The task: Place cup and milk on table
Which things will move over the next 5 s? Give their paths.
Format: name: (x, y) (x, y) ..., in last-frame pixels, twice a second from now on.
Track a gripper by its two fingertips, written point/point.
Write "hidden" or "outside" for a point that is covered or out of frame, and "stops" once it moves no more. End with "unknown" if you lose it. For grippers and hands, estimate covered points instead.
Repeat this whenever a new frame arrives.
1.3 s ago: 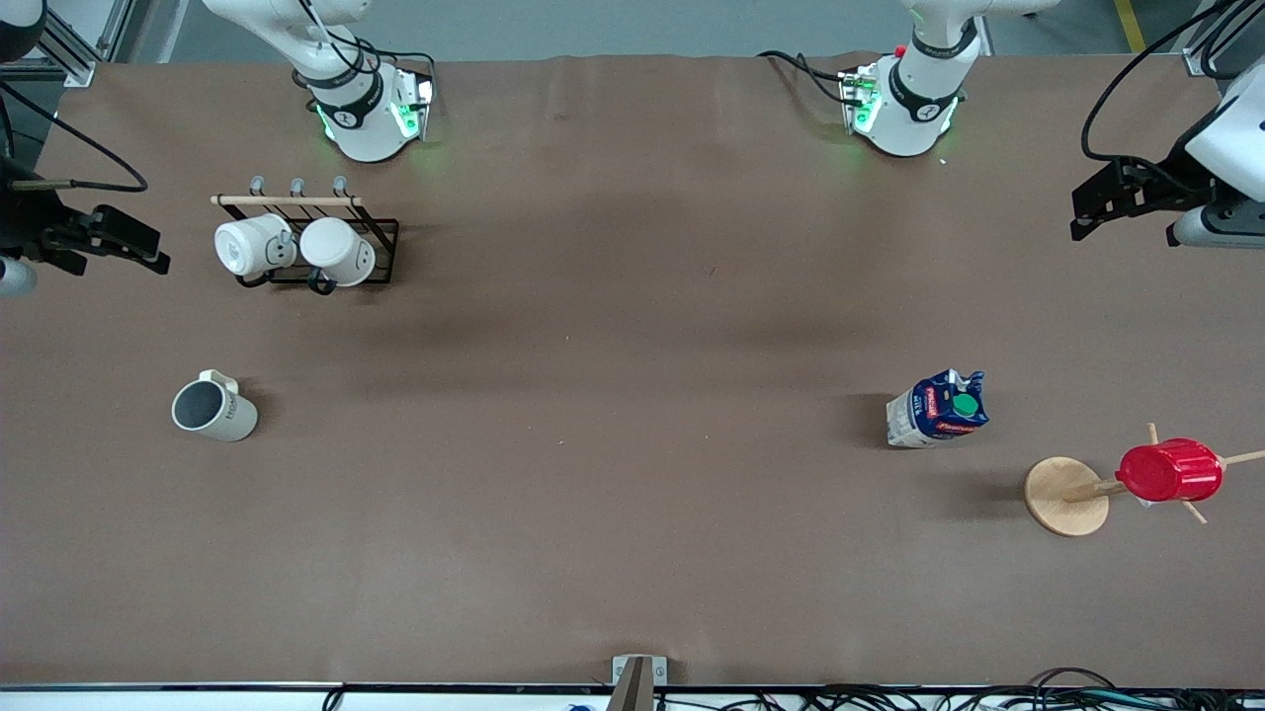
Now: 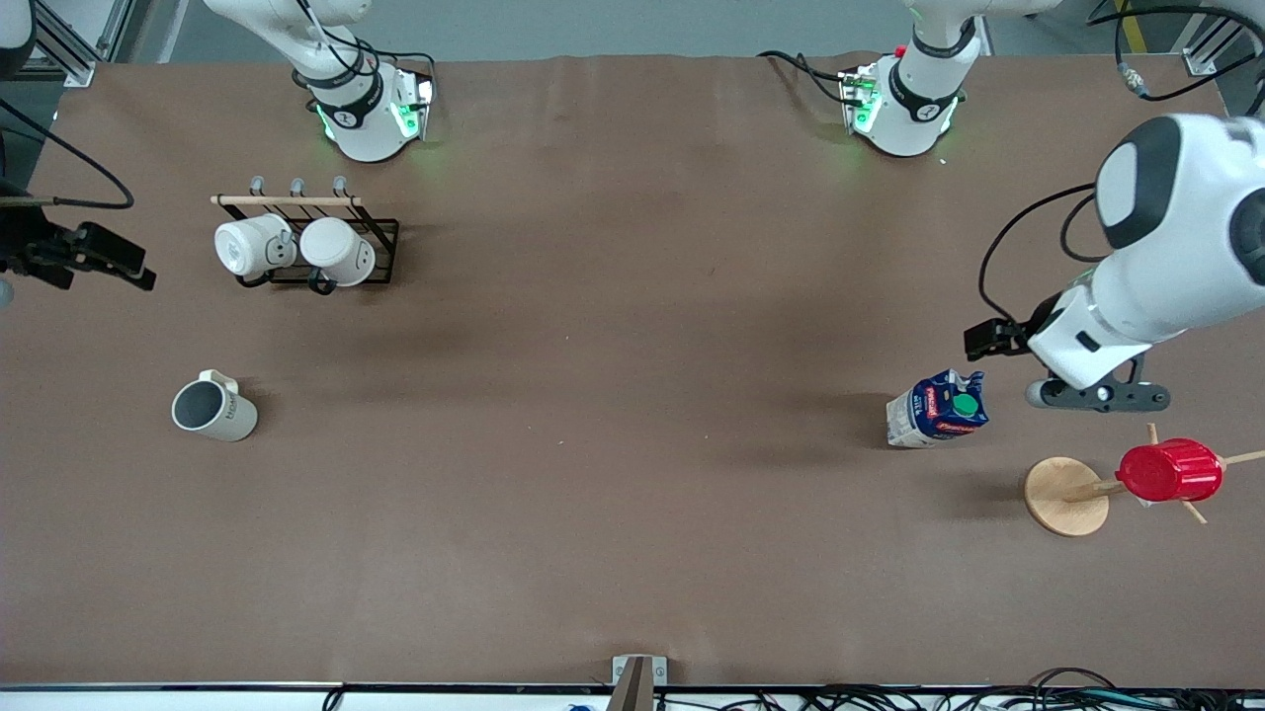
grey-white mug: (214, 407) (214, 407) (214, 407) (214, 407) (217, 405) (227, 399) (229, 397) (229, 397) (230, 401) (263, 396) (385, 387)
blue and white milk carton: (935, 411) (935, 411) (935, 411) (935, 411) (935, 411) (938, 411) (930, 404) (925, 398) (920, 393) (910, 390) (898, 387)
robot's left gripper: (976, 353)/(1045, 356) (948, 371)/(1011, 370) (946, 382)/(1007, 380) (936, 396)/(994, 394) (935, 399)/(982, 398) (945, 400)/(969, 400) (944, 393)/(969, 392) (930, 386)/(956, 387) (937, 378)/(965, 379) (921, 374)/(947, 376) (908, 372)/(936, 373)
robot's right gripper: (75, 281)/(151, 282) (55, 355)/(127, 359) (56, 410)/(120, 410) (95, 424)/(151, 426) (137, 415)/(185, 417) (146, 411)/(192, 411) (147, 396)/(193, 396) (170, 399)/(209, 399) (195, 409)/(201, 408) (205, 401)/(208, 401) (358, 389)/(361, 389)

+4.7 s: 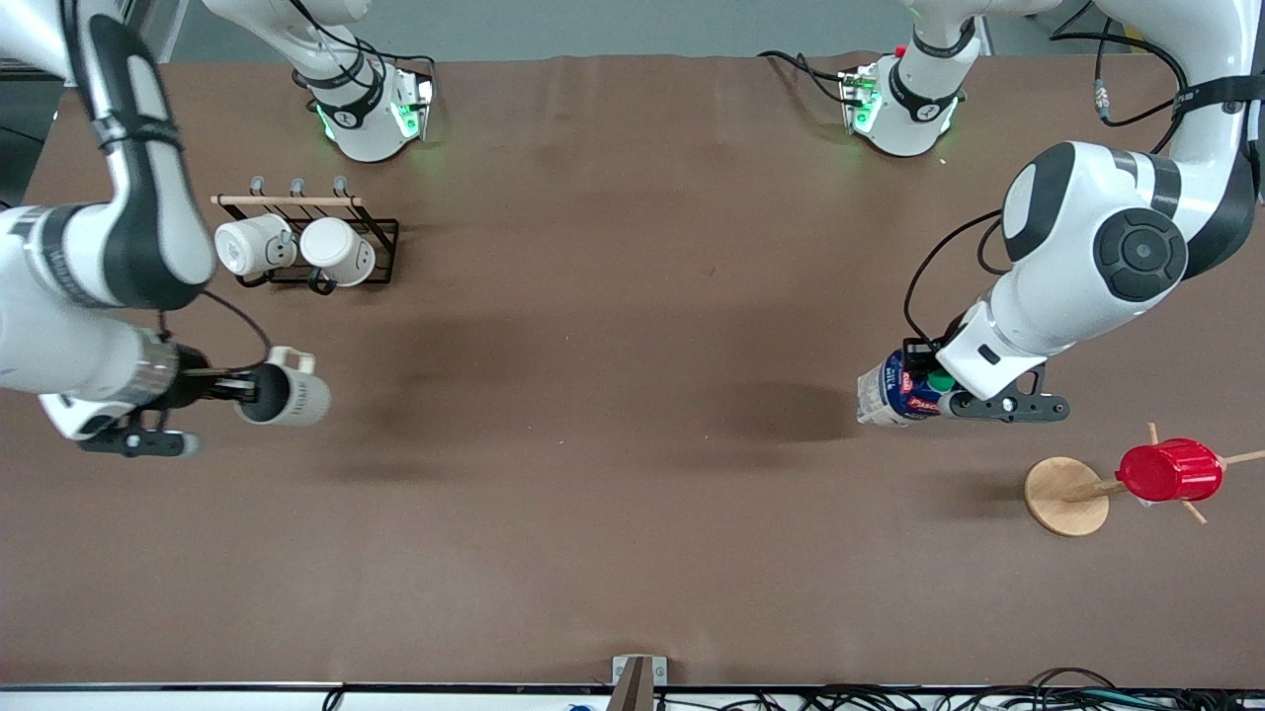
grey-white mug: (285, 391) (463, 384) (594, 391) stops
blue and white milk carton: (905, 389) (892, 385) (866, 377) (806, 359) (742, 345) (683, 358) (663, 373) stops
robot's left gripper: (914, 373)/(942, 374) (902, 371)/(929, 371) (874, 362)/(901, 360) (818, 343)/(845, 339) (739, 320)/(765, 321) (680, 333)/(704, 336) (661, 347)/(685, 350) (660, 353)/(683, 356) (635, 354)/(681, 361) (645, 343)/(707, 352) (833, 340)/(910, 343)
robot's right gripper: (250, 395)/(253, 395) (433, 382)/(436, 382) (568, 391)/(571, 391) (574, 391)/(580, 391) (543, 406)/(583, 407) (337, 400)/(405, 413) (159, 323)/(237, 333) (71, 278)/(152, 288) (38, 284)/(122, 289) (59, 281)/(142, 284) (67, 280)/(149, 282)

